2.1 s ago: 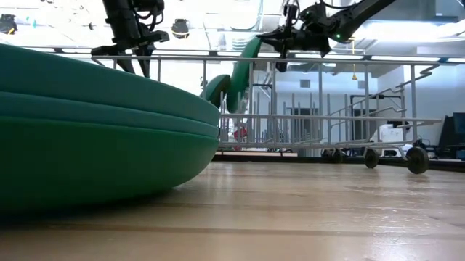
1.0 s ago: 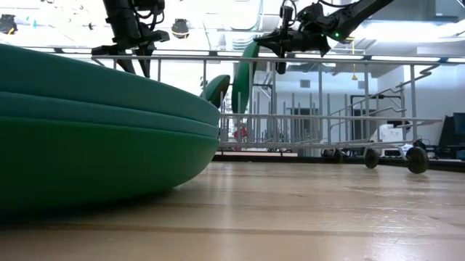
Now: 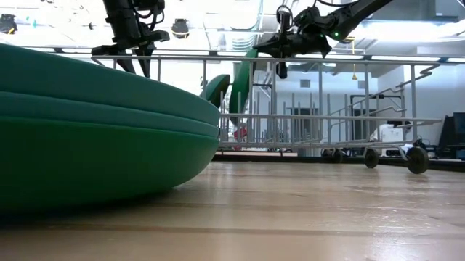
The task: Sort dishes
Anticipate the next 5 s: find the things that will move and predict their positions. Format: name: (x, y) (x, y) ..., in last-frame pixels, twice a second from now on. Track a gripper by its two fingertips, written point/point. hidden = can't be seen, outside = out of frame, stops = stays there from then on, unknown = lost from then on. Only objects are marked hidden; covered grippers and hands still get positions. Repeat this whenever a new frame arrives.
green plate: (243, 88) (242, 101) (243, 105) (246, 107) stops
robot's left gripper: (141, 82)/(151, 80) (141, 82)/(152, 79) (142, 82)/(152, 79) (142, 82)/(152, 79) (143, 82)/(153, 79) (149, 66)/(158, 60) outside outside outside/(18, 10) outside/(9, 106) outside/(1, 131)
robot's right gripper: (253, 48)/(253, 48) (252, 63)/(253, 64) (254, 65)/(256, 70) (257, 53)/(261, 68) (265, 46)/(270, 59) (287, 17)/(294, 31) outside/(309, 13) (307, 1)/(315, 18) (312, 5)/(320, 22) outside/(334, 11) outside/(333, 13)

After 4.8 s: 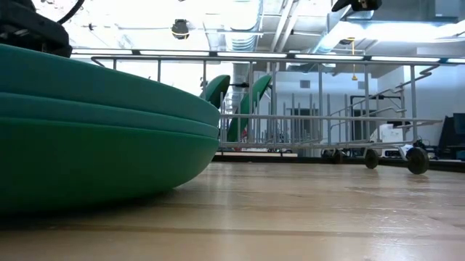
teal plate: (84, 100) (80, 99) (76, 100) (74, 112) (71, 89) (69, 54) (69, 79) (70, 99) (70, 96) (71, 92) (72, 93)
teal plate: (84, 129) (80, 128) (76, 127) (73, 141) (70, 118) (69, 79) (69, 106) (69, 127) (69, 126) stops
green plate: (84, 162) (79, 162) (75, 160) (71, 171) (69, 144) (69, 107) (69, 137) (68, 162) stops
robot's left gripper: outside/(7, 127) outside outside outside outside (24, 80)/(24, 80) (7, 110)/(9, 110) (5, 112)/(6, 112) outside outside outside
robot's right gripper: outside/(334, 11) outside/(332, 14) outside/(327, 15) outside/(324, 13) outside/(312, 7) outside/(313, 3) outside outside/(314, 3) outside/(314, 2) outside/(314, 2) outside

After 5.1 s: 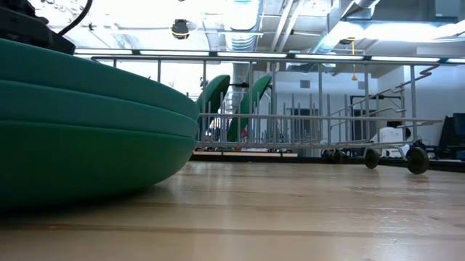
teal plate: (73, 93) (81, 90) (90, 87) (94, 90) (96, 95) (98, 96) (99, 97) (100, 97) (103, 90) (119, 61) (133, 36)
teal plate: (72, 123) (80, 123) (89, 122) (94, 124) (96, 126) (97, 126) (97, 127) (98, 127) (100, 126) (104, 124) (108, 124)
green plate: (71, 161) (80, 162) (88, 163) (93, 163) (95, 162) (96, 162) (97, 162) (97, 162) (99, 162) (104, 163) (107, 165)
robot's left gripper: outside outside outside outside (19, 130)/(19, 130) (23, 129)/(23, 129) (22, 129)/(22, 129) (22, 129)/(22, 129) (21, 129)/(21, 129) (12, 109)/(15, 107) (15, 74)/(22, 65)
robot's right gripper: outside outside outside/(287, 1) (219, 16)/(264, 58) (217, 60)/(257, 88) (230, 78)/(255, 94) (218, 106)/(254, 126) (244, 120)/(246, 122) (248, 112)/(248, 112) (265, 57)/(265, 57) (270, 49)/(270, 49)

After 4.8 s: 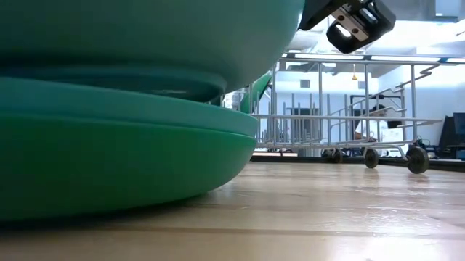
teal plate: (134, 35) (131, 38) (127, 42) (129, 40) (91, 4) hidden hidden hidden hidden hidden hidden
robot's left gripper: (18, 67)/(24, 59) (33, 78)/(45, 61) (38, 106)/(49, 87) (49, 104)/(49, 103) (53, 38)/(53, 38) outside outside outside outside outside outside
robot's right gripper: (274, 47)/(274, 47) (265, 52)/(265, 52) (263, 53)/(263, 53) (261, 52)/(261, 52) outside outside outside outside outside outside outside

